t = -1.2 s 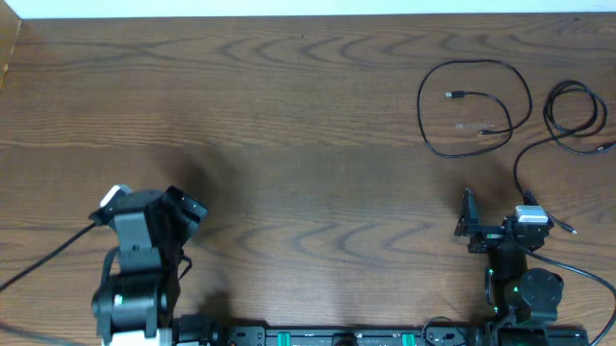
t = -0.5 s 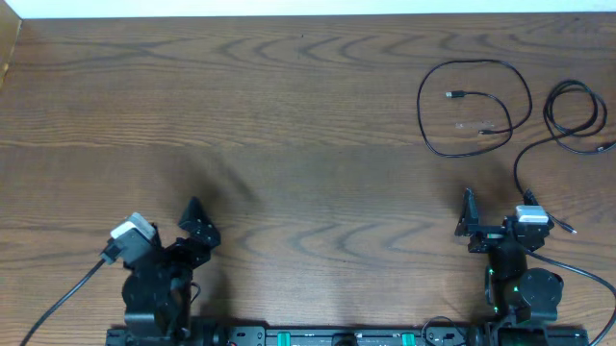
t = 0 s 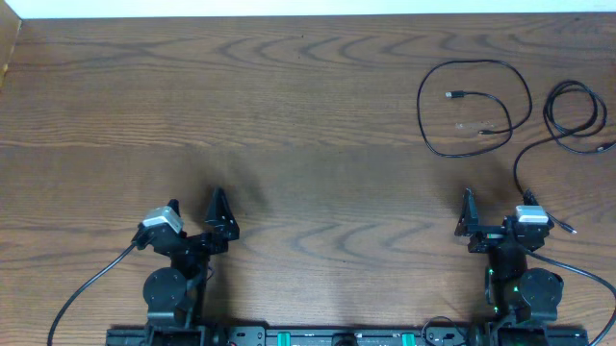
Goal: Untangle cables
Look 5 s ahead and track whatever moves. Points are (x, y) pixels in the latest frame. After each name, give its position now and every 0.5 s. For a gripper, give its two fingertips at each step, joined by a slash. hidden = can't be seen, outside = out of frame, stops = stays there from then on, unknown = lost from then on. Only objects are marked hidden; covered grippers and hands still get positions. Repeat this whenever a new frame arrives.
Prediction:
robot's left gripper: (179, 199)/(222, 190) (187, 196)/(235, 194) stops

